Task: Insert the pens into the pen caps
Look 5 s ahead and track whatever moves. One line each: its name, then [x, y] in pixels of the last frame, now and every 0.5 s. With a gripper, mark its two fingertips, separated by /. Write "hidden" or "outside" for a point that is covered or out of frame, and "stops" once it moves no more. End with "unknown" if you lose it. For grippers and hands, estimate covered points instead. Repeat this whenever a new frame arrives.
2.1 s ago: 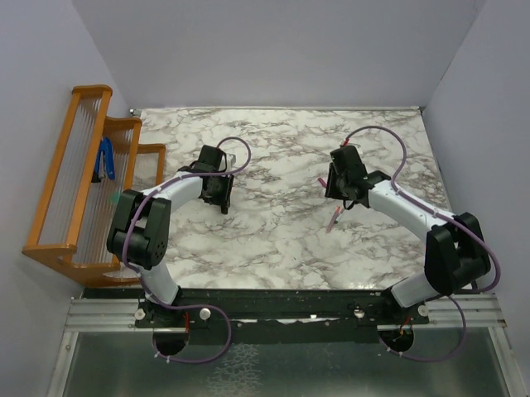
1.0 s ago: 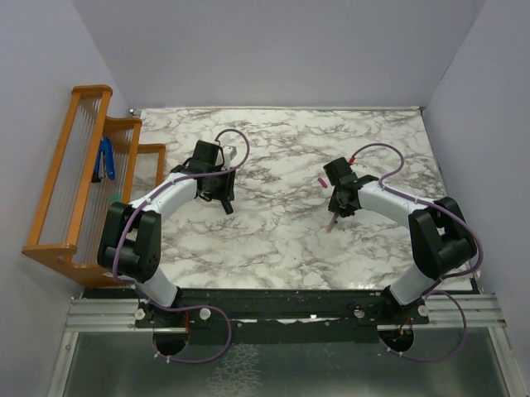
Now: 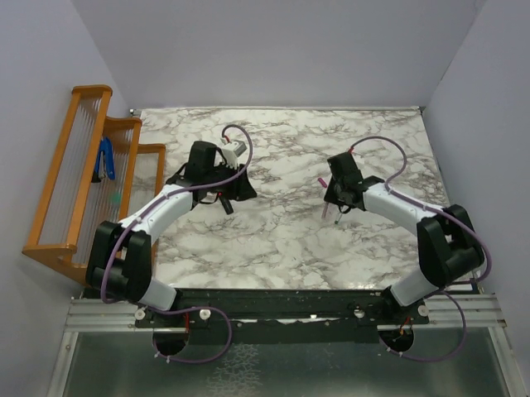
pink pen with orange tip: [325, 207] [318, 181] [317, 176] [318, 174] [317, 177] [310, 182] [300, 185] stops
robot's left gripper: [252, 192]/[258, 195] [289, 195]/[294, 198] [305, 192]/[310, 195] [317, 186]/[321, 188] [319, 189]/[319, 189] [307, 198]/[307, 198] [298, 201]/[298, 201] stops
robot's right gripper: [329, 197]/[329, 198] [319, 171]/[320, 171] [318, 167]/[319, 167] [319, 167]/[319, 167] [317, 166]/[327, 169] [344, 159]/[363, 167] [346, 172]/[360, 181] [341, 174]/[353, 184] [340, 176]/[352, 185] [343, 175]/[354, 185] [345, 180]/[356, 190]

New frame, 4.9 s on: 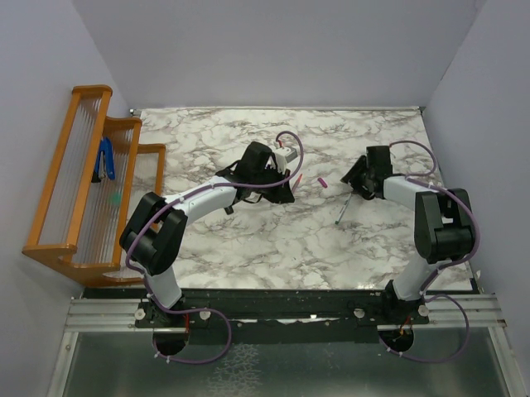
pink pen with orange tip: [296, 185] [296, 185] [296, 185] [296, 185] [296, 185] [296, 185] [296, 185] [293, 185] [291, 184] [285, 183] [280, 183]
light pink pen cap: hidden hidden hidden [377, 186] [380, 187] [380, 187] hidden hidden [370, 198] hidden [377, 210]
robot's left gripper: [294, 200]/[294, 200] [294, 200]/[294, 200] [294, 200]/[294, 200] [294, 201]/[294, 201] [294, 201]/[294, 201] [294, 201]/[294, 201] [294, 202]/[294, 202] [292, 203]/[292, 203] [289, 200]/[289, 200] [285, 198]/[285, 198] [279, 199]/[279, 199]
robot's right gripper: [344, 179]/[355, 189] [348, 181]/[360, 192] [357, 183]/[370, 194] [384, 163]/[399, 173] [376, 176]/[390, 183] [377, 183]/[390, 189] [380, 183]/[386, 187] [383, 185]/[384, 186] [375, 192]/[375, 193] [384, 191]/[384, 192] [381, 213]/[381, 213]

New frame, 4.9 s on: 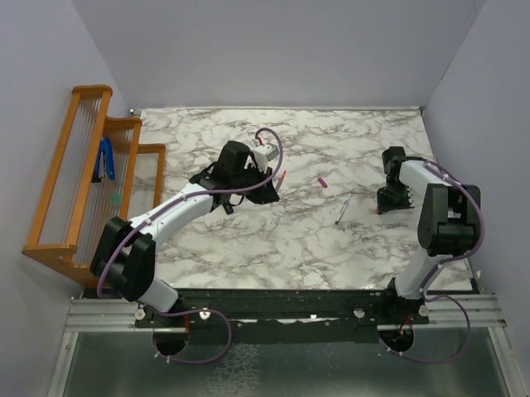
pink pen with orange tip: [280, 183] [280, 183] [278, 185] [272, 189] [271, 190] [271, 190] [270, 190] [269, 190] [269, 189] [283, 173] [293, 158]
light pink pen cap: [378, 210] [374, 208] [373, 204] [373, 200] hidden hidden hidden hidden hidden [306, 148] [302, 143]
robot's left gripper: [279, 199]/[279, 199] [278, 198]/[278, 198] [278, 198]/[278, 198] [271, 206]/[271, 206] [270, 206]/[270, 206] [269, 205]/[269, 205] [269, 206]/[269, 206] [268, 206]/[268, 206] [268, 205]/[268, 205] [282, 187]/[282, 187] [299, 169]/[299, 169]
robot's right gripper: [381, 213]/[381, 213] [379, 204]/[381, 220] [385, 150]/[402, 166] [363, 177]/[375, 166] [364, 202]/[370, 191] [364, 200]/[371, 190] [365, 201]/[372, 192] [370, 194]/[371, 193] [366, 176]/[367, 175] [316, 133]/[317, 132] [303, 131]/[304, 131]

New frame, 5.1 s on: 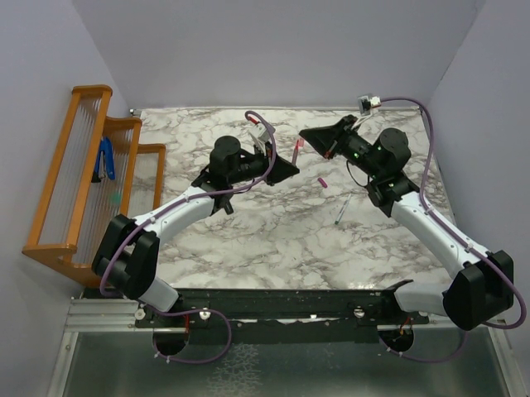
pink pen with orange tip: [295, 155] [295, 155] [295, 155] [295, 155] [295, 155] [294, 155] [294, 156] [289, 158] [280, 147] [262, 113] [261, 139]
light pink pen cap: [301, 141] [304, 136] [300, 137] [298, 136] [299, 135] [298, 141] [296, 146] [292, 149] [282, 136] [262, 101] [261, 127]
robot's left gripper: [299, 169]/[299, 169] [299, 170]/[299, 170] [299, 170]/[299, 170] [300, 170]/[300, 170] [300, 169]/[300, 169] [298, 170]/[298, 170] [296, 169]/[296, 169] [291, 167]/[291, 167] [284, 172]/[284, 172] [267, 115]/[267, 115] [267, 151]/[267, 151]
robot's right gripper: [303, 130]/[304, 130] [306, 125]/[307, 125] [301, 127]/[302, 127] [300, 126]/[301, 126] [301, 123]/[302, 123] [299, 129]/[301, 129] [297, 139]/[298, 138] [294, 141]/[295, 140] [284, 153]/[286, 152] [276, 221]/[277, 221] [276, 183]/[288, 173]

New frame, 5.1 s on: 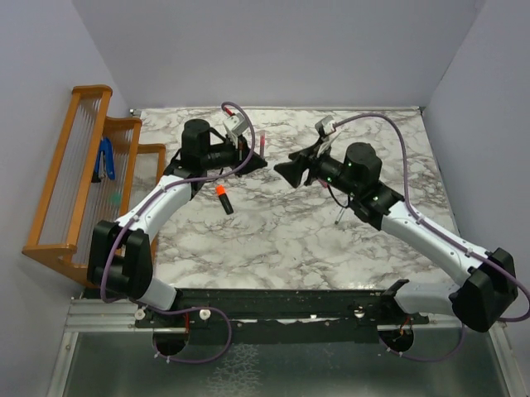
pink pen with orange tip: [262, 147] [267, 154] [268, 157] [268, 157] [269, 157] [266, 156] [261, 152] [248, 156] [243, 175] hidden hidden
light pink pen cap: [263, 136] [268, 141] hidden hidden hidden hidden hidden [252, 147] [245, 167] hidden hidden
robot's left gripper: [267, 162]/[267, 162] [273, 170]/[273, 170] [273, 174]/[273, 174] [272, 174]/[272, 174] [271, 171]/[271, 171] [268, 169]/[268, 169] [262, 163]/[262, 163] [249, 173]/[249, 173] [241, 193]/[241, 193] [243, 197]/[243, 197] [241, 197]/[243, 197]
robot's right gripper: [276, 165]/[289, 155] [259, 148]/[268, 140] [261, 139]/[264, 135] [259, 141]/[261, 139] [262, 142]/[263, 140] [260, 141]/[262, 139] [256, 132]/[259, 130] [296, 93]/[308, 90] [315, 137]/[328, 136] [318, 169]/[330, 168] [334, 200]/[347, 201]

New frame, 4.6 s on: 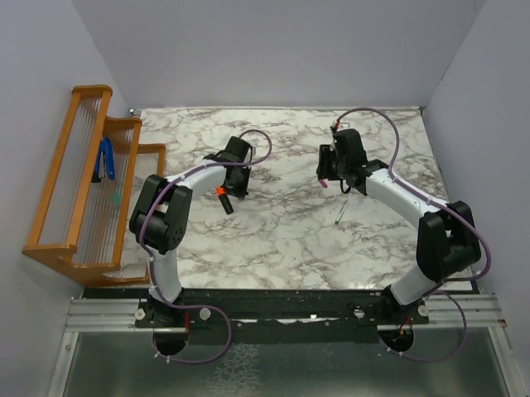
thin white pen: [343, 209] [343, 209] [343, 209] [343, 209] [343, 208] [341, 199] [341, 187] [342, 184] [335, 182] [312, 178] [279, 172]
robot's left gripper: [243, 197]/[243, 197] [241, 197]/[242, 197] [238, 196]/[241, 197] [239, 184]/[245, 186] [262, 184]/[267, 186] [292, 195]/[296, 197] [328, 196]/[333, 198] [340, 198]/[345, 200] [339, 201]/[339, 201] [294, 197]/[294, 197] [266, 183]/[266, 183]
robot's right gripper: [319, 171]/[331, 170] [336, 202]/[349, 204] [345, 206]/[356, 208] [347, 199]/[354, 201] [348, 199]/[348, 200] [346, 182]/[347, 182] [346, 173]/[347, 173] [347, 171]/[348, 172] [338, 167]/[361, 176] [339, 161]/[361, 168] [319, 168]/[332, 163]

